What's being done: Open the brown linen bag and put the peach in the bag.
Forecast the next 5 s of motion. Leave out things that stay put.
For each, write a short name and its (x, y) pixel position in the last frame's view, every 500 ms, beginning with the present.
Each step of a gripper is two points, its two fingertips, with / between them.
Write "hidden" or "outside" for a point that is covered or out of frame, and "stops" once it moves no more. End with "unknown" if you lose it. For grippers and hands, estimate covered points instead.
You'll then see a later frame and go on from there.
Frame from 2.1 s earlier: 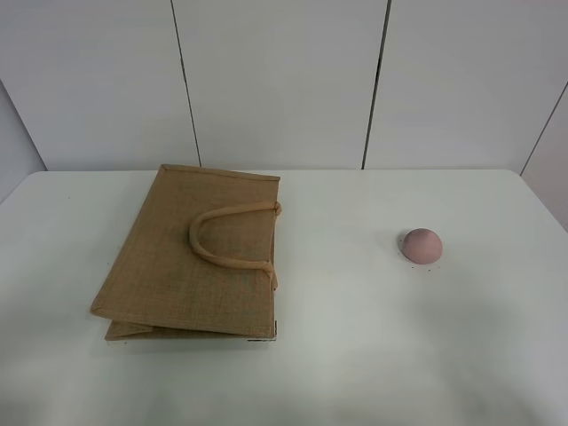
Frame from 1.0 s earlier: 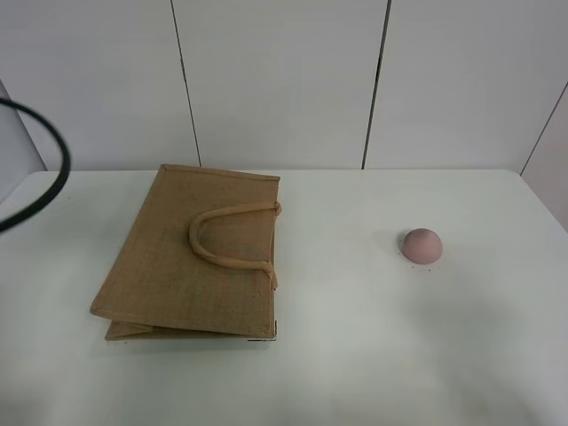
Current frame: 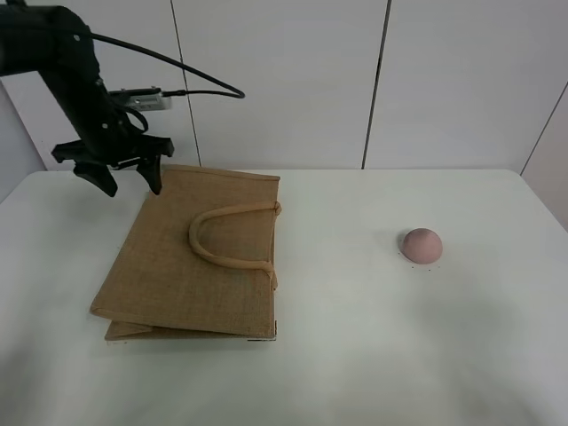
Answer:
brown linen bag: (197, 256) (197, 256) (197, 256) (197, 256) (197, 257) (198, 259) (197, 258) (194, 247) (190, 233) (193, 230) (194, 230)
left gripper: (113, 196)/(157, 194) (159, 218)/(200, 219) (179, 233)/(218, 233) (180, 237)/(219, 238) (183, 244)/(219, 245) (185, 241)/(215, 242) (185, 210)/(199, 213) (163, 144)/(173, 147) (135, 67)/(145, 70) (135, 55)/(145, 58) (137, 55)/(146, 58)

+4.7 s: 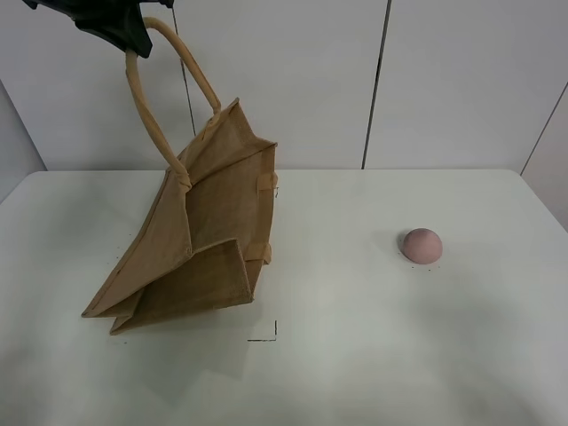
pink peach: (422, 246) (422, 246) (422, 246) (422, 246) (422, 246) (422, 246) (422, 246) (422, 244) (391, 212) (318, 141) (249, 166)
left gripper: (137, 55)/(146, 58) (137, 55)/(146, 58) (137, 55)/(146, 58) (137, 55)/(146, 58) (137, 55)/(146, 58) (137, 55)/(146, 58) (137, 55)/(146, 58) (137, 55)/(146, 58) (135, 53)/(145, 56) (132, 48)/(143, 51) (128, 41)/(139, 45)
right gripper: outside outside (448, 233)/(511, 233) (417, 239)/(471, 235) (409, 241)/(461, 238) (398, 240)/(449, 233) (397, 248)/(445, 241) (402, 247)/(433, 245) (380, 205)/(388, 215) (305, 130)/(314, 147) (229, 161)/(245, 173)

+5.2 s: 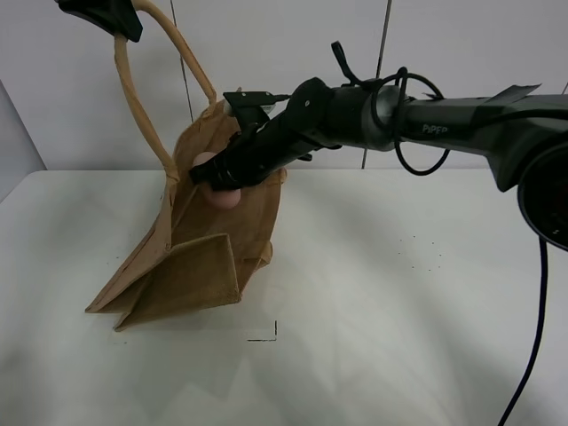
brown linen bag: (197, 225) (200, 225) (205, 225) (205, 225) (205, 225) (205, 225) (205, 225) (205, 225) (205, 225) (210, 234) (220, 257)
pink peach: (217, 180) (201, 210) (195, 231) (195, 231) (195, 231) (195, 231) (195, 231) (195, 231) (195, 231) (196, 232) hidden
left gripper: (126, 38)/(137, 42) (127, 39)/(138, 42) (128, 39)/(138, 42) (126, 38)/(137, 42) (126, 38)/(137, 42) (126, 38)/(137, 42) (126, 38)/(137, 42) (126, 38)/(137, 42) (126, 38)/(137, 42) (144, 68)/(155, 71) (191, 155)/(207, 157)
right gripper: (193, 178)/(212, 188) (183, 203)/(205, 207) (216, 209)/(251, 199) (296, 193)/(347, 177) (383, 177)/(436, 171) (444, 223)/(494, 221) (494, 298)/(537, 298) (529, 352)/(566, 353) outside outside outside

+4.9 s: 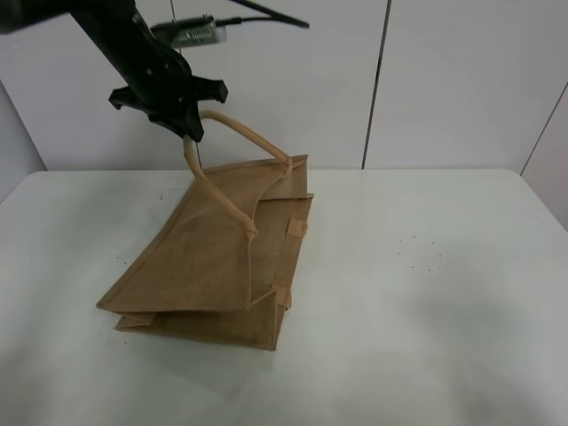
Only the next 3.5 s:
left gripper: (187, 138)/(199, 142) (202, 204)/(228, 203) (152, 200)/(185, 200) (98, 193)/(138, 193) (39, 184)/(87, 181) (0, 241)/(4, 235) outside outside

